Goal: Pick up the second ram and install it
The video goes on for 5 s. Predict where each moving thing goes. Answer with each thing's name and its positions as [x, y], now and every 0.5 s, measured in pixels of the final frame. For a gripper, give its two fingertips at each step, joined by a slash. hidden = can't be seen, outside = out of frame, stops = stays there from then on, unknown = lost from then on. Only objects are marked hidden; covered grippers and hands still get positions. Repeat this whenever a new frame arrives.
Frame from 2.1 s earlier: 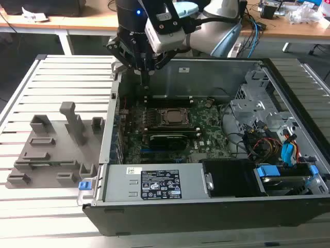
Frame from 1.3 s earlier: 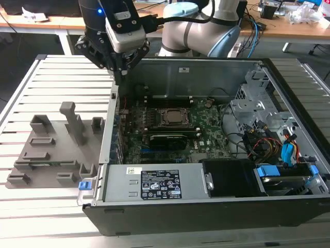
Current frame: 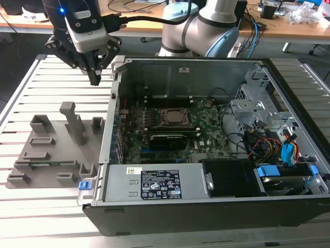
black robot gripper: [93, 85]/[96, 85] [85, 85]/[89, 85] [77, 85]/[80, 85] [68, 85]/[71, 85] [59, 85]/[63, 85] [51, 85]/[54, 84] [42, 85]/[46, 84] [34, 85]/[38, 84] [29, 85]/[32, 84] [24, 85]/[27, 84] [16, 85]/[19, 84]

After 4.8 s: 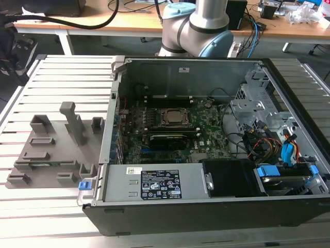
black robot gripper: [20, 85]/[24, 84] [12, 85]/[15, 84] [8, 85]/[11, 85] [11, 88]/[14, 87] [15, 91]/[19, 91] [15, 96]/[19, 95] [13, 102]/[17, 101] [11, 105]/[15, 105] stops

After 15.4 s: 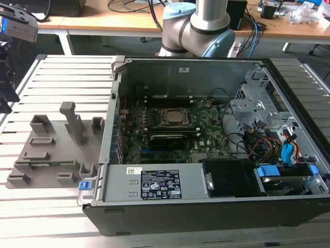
black robot gripper: [9, 112]/[18, 100] [12, 116]/[20, 104] [14, 119]/[22, 107] [16, 121]/[23, 109] [17, 123]/[25, 111] [19, 125]/[26, 113] [20, 127]/[27, 115] [21, 128]/[28, 116] [22, 129]/[29, 118] [23, 131]/[30, 119] [24, 132]/[31, 121]

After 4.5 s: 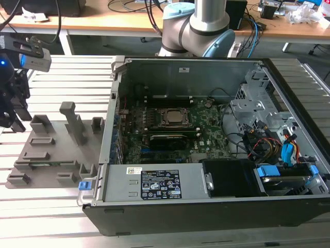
black robot gripper: [23, 131]/[30, 119] [24, 132]/[31, 121] [26, 134]/[32, 123] [27, 136]/[33, 124] [28, 137]/[34, 126] [29, 139]/[35, 127] [30, 140]/[36, 129] [31, 140]/[37, 129] [32, 142]/[38, 131] [33, 144]/[39, 133] [34, 145]/[40, 135]

